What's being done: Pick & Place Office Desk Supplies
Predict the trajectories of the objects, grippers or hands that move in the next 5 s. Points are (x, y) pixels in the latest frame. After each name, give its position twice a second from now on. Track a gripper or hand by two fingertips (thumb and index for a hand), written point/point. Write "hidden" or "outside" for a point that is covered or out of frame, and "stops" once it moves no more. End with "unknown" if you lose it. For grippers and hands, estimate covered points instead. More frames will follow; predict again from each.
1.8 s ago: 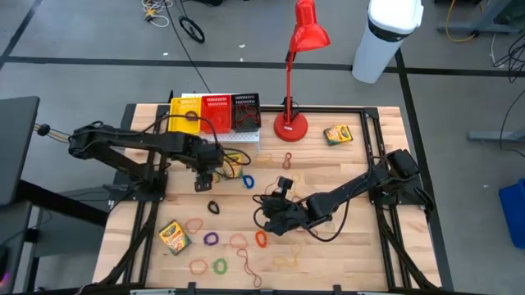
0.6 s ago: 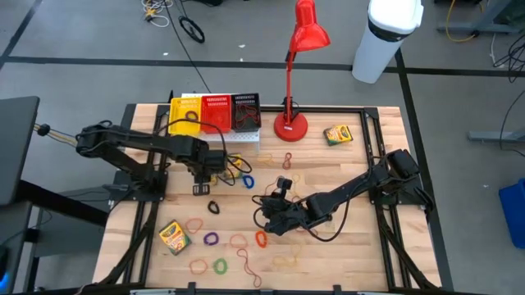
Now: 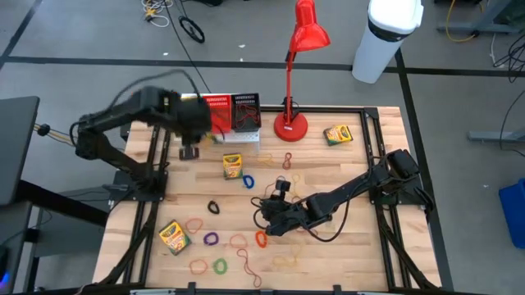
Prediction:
yellow crayon box: (205, 130) (212, 104) (217, 100) stops
human hand: outside outside (175, 293)/(172, 286) (178, 292)/(175, 283) (179, 292)/(177, 282) (180, 293)/(177, 283) (180, 293)/(177, 283) (186, 289)/(177, 278) outside outside outside
robot's left gripper: (201, 132)/(201, 137) (210, 100)/(211, 105) (216, 95)/(216, 100) (217, 97)/(216, 102) (218, 98)/(218, 103) (219, 97)/(219, 103) (219, 97)/(219, 102) (218, 90)/(219, 102) (215, 85)/(216, 97) (214, 95)/(214, 95) (227, 124)/(228, 124)

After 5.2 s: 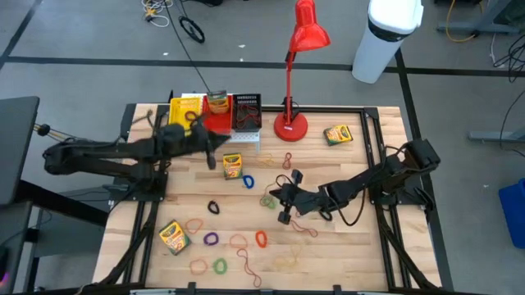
black hair tie: (213, 207) (213, 207) (213, 207) (213, 207) (213, 207) (214, 202) (205, 174) (192, 138) hidden hidden hidden
robot's left gripper: (231, 137)/(231, 137) (237, 179)/(237, 179) (227, 202)/(227, 205) (212, 210)/(210, 220) (214, 206)/(213, 213) (213, 210)/(212, 213) (206, 173)/(206, 173) (185, 125)/(186, 126) (189, 113)/(190, 114) (185, 109)/(187, 110) (184, 112)/(188, 116)
robot's right gripper: (270, 192)/(270, 192) (278, 198)/(279, 197) (287, 197)/(288, 196) stops

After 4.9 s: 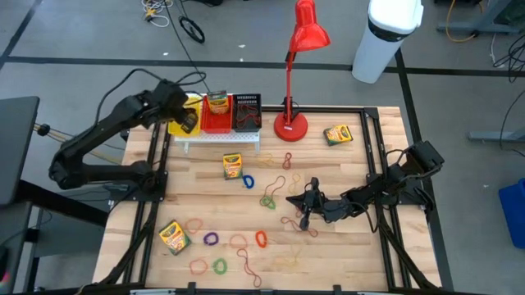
red rubber band: (287, 161) (287, 161) (287, 161) (287, 161) (287, 161) (287, 161) hidden hidden hidden hidden (247, 113)
robot's left gripper: (183, 108)/(187, 112) (203, 135)/(204, 137) (220, 165)/(220, 166) (223, 170)/(223, 171) stops
robot's right gripper: (286, 199)/(286, 198) (285, 199)/(285, 199) (286, 179)/(286, 178) (285, 166)/(290, 161) (287, 161)/(293, 156) (288, 160)/(289, 159) (284, 162)/(284, 161) (274, 158)/(274, 157) (265, 137)/(266, 136) (257, 98)/(257, 97) (248, 99)/(248, 99)

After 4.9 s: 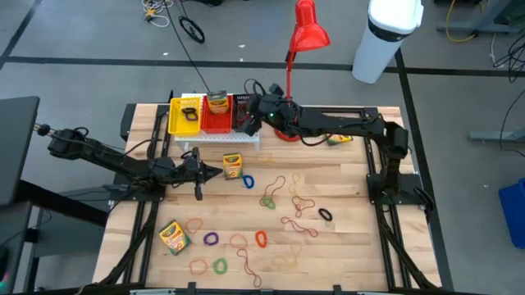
robot's right gripper: (248, 100)/(248, 99) (245, 101)/(245, 101) (245, 108)/(246, 107) (245, 108)/(250, 102) (247, 128)/(247, 128) (263, 171)/(263, 171) (279, 183)/(279, 182) (286, 186)/(287, 185) (288, 183)/(288, 181) (288, 181)/(288, 180) (286, 190)/(286, 188)

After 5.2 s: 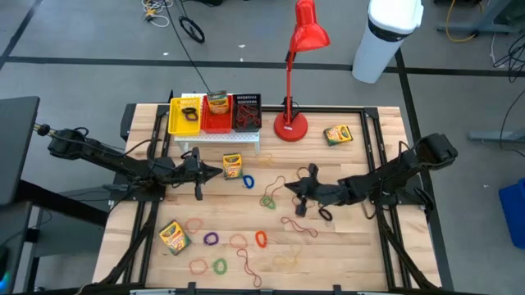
yellow rubber band: (294, 185) (294, 185) (294, 185) hidden hidden hidden hidden hidden (263, 141) (247, 108) (245, 111)
robot's right gripper: (285, 186)/(285, 184) (287, 196)/(288, 191) (277, 205)/(281, 194) (279, 190)/(282, 179) (293, 193)/(298, 183) (293, 192)/(296, 187) (292, 180)/(292, 179) (279, 161)/(279, 160) (262, 132)/(263, 132) (254, 86)/(255, 86) (243, 99)/(244, 99)

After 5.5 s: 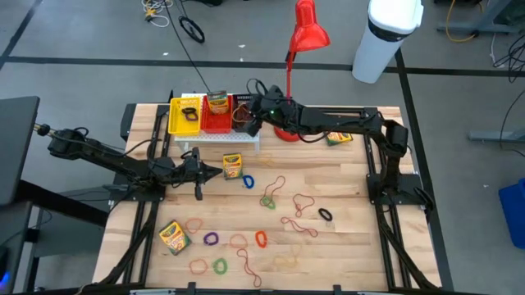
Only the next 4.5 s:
purple hair tie: (211, 238) (211, 238) (211, 238) (211, 238) (211, 238) hidden hidden hidden hidden (194, 115)
robot's left gripper: (223, 170)/(223, 171) (223, 170)/(223, 171) (223, 170)/(223, 171) (223, 171)/(223, 171) (232, 210)/(231, 215) (222, 230)/(219, 240) (218, 229)/(216, 239) (215, 232)/(215, 234) (215, 200)/(215, 201) (191, 122)/(192, 123)
robot's right gripper: (248, 104)/(248, 104) (253, 105)/(259, 97) (272, 157)/(273, 155) (287, 181)/(287, 179) stops

